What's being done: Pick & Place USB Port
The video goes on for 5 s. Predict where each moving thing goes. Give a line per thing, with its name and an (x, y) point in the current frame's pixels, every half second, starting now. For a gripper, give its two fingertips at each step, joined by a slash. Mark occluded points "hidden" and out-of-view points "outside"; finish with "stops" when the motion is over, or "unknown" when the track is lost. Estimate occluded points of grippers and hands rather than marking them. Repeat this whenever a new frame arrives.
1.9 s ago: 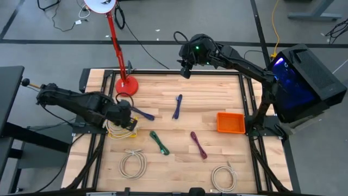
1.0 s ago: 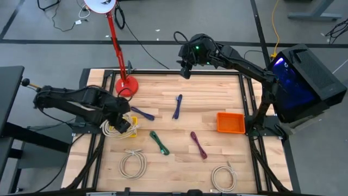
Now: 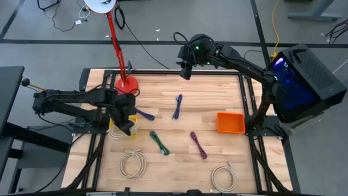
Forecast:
robot's left gripper: (129, 134)/(129, 135) (126, 132)/(127, 132) (125, 131)/(127, 133) (125, 129)/(128, 131) (124, 128)/(126, 130) (124, 124)/(127, 126) (143, 114)/(145, 116) (156, 104)/(157, 106) (155, 100)/(155, 103) (160, 97)/(160, 100) (162, 93)/(162, 96)
robot's right gripper: (177, 63)/(178, 58) (177, 63)/(178, 58) (177, 63)/(178, 58) (177, 63)/(178, 58) (177, 63)/(178, 58) (177, 63)/(178, 58) (177, 63)/(178, 58) (182, 92)/(182, 88) (190, 126)/(192, 122) (210, 152)/(211, 148) (224, 169)/(223, 165)

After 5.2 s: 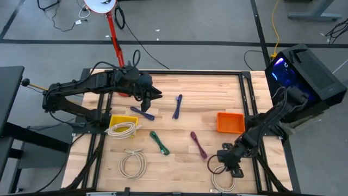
coiled white USB cable: (223, 179) (223, 180) (222, 179) (220, 177) (217, 165) (206, 126) (193, 87) (186, 72) (188, 67) stops
robot's left gripper: (162, 93)/(162, 96) (162, 92)/(162, 95) (162, 92)/(162, 95) (161, 92)/(162, 95) (161, 93)/(161, 96) (162, 91)/(163, 94) (170, 80)/(170, 83) (169, 73)/(170, 75) (180, 75)/(181, 77) (184, 73)/(185, 75) (186, 82)/(186, 83)
robot's right gripper: (226, 172)/(225, 167) (223, 173)/(222, 167) (220, 169)/(219, 164) (221, 168)/(220, 165) (219, 158)/(219, 158) (211, 120)/(211, 119) (203, 75)/(203, 74) (197, 66)/(197, 65) (198, 62)/(199, 61) stops

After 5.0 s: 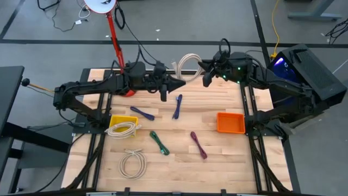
coiled white USB cable: (189, 68) (194, 61) (193, 59) (191, 57) (191, 56) (189, 60) (177, 64) (157, 79) (133, 101) (128, 113) (128, 118)
robot's left gripper: (186, 82)/(186, 83) (183, 76)/(184, 79) (182, 68)/(185, 72) (178, 58)/(181, 61) (179, 59)/(180, 60) (176, 61)/(177, 62) (163, 64)/(164, 65) (145, 84)/(145, 85) (123, 102)/(123, 103) (123, 108)/(123, 108) (125, 107)/(125, 108)
robot's right gripper: (199, 63)/(199, 62) (204, 56)/(205, 55) (203, 57)/(203, 57) (200, 59)/(201, 59) (199, 61)/(200, 60) (200, 63)/(201, 61) (204, 59)/(206, 57) (208, 61)/(210, 60) (210, 59)/(211, 57) (209, 61)/(211, 59) (204, 66)/(206, 64)

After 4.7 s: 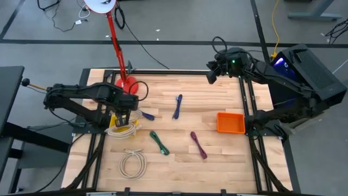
coiled white USB cable: (122, 130) (122, 131) (121, 132) (119, 138) (115, 144) (114, 149) (114, 151) stops
coiled white USB cable: (129, 117) (127, 118) (128, 119) (120, 122) (118, 131) (117, 135) (117, 137) (117, 135) (119, 133) stops
yellow plastic basket: (123, 126) (123, 126) (123, 128) (122, 133) (118, 139) (117, 143) stops
robot's left gripper: (124, 110)/(125, 111) (125, 109)/(125, 110) (124, 113)/(124, 114) (116, 116)/(116, 117) (115, 123)/(115, 124) (118, 123)/(117, 128) (116, 131)/(116, 134) (117, 134)/(117, 136) (123, 132)/(123, 134) (122, 131)/(123, 133) (122, 128)/(123, 131)
robot's right gripper: (207, 65)/(208, 63) (204, 65)/(205, 64) (204, 65)/(205, 64) (204, 65)/(205, 63) (203, 63)/(205, 62) (203, 62)/(205, 61) (204, 61)/(206, 59) (204, 60)/(206, 59) (204, 60)/(206, 59) (204, 60)/(206, 59) (198, 67)/(200, 66)

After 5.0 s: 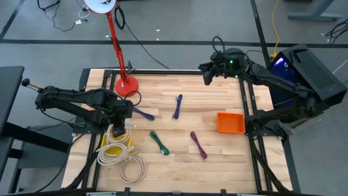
coiled white USB cable: (119, 132) (119, 132) (119, 132) (119, 132) (119, 132) (119, 136) (118, 140) (117, 145) (117, 149) stops
robot's left gripper: (122, 128)/(123, 131) (117, 109)/(118, 112) (116, 112)/(117, 113) (118, 107)/(120, 111) (116, 112)/(118, 115) (120, 121)/(121, 124) (117, 131)/(117, 132) (114, 138)/(114, 138) (115, 148)/(115, 149) (118, 154)/(119, 154) (121, 151)/(121, 152)
robot's right gripper: (198, 67)/(200, 66) (189, 76)/(190, 74) (187, 77)/(188, 75) stops

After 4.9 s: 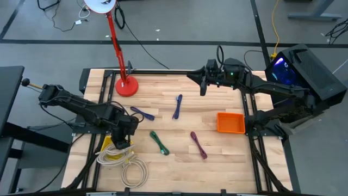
coiled white USB cable: (113, 157) (113, 157) (113, 157) (113, 157) (113, 157) (113, 157) (113, 157) (113, 156) (114, 156) (116, 155) (118, 146)
coiled white USB cable: (117, 149) (117, 149) (117, 149) (117, 149) (117, 149) (117, 149) (117, 149) (118, 148) (118, 148) (118, 148) (120, 141)
yellow plastic basket: (116, 149) (116, 148) (116, 148) (116, 148) (116, 148) (116, 148) (116, 148) (117, 148) (117, 148) (117, 146) (118, 140)
robot's left gripper: (120, 152)/(121, 153) (122, 150)/(122, 151) (121, 146)/(122, 147) (118, 137)/(118, 139) (120, 139)/(120, 140) (120, 136)/(120, 141) (120, 135)/(121, 140) (120, 138)/(120, 142) (121, 138)/(121, 139) (121, 136)/(120, 136) (122, 129)/(122, 129)

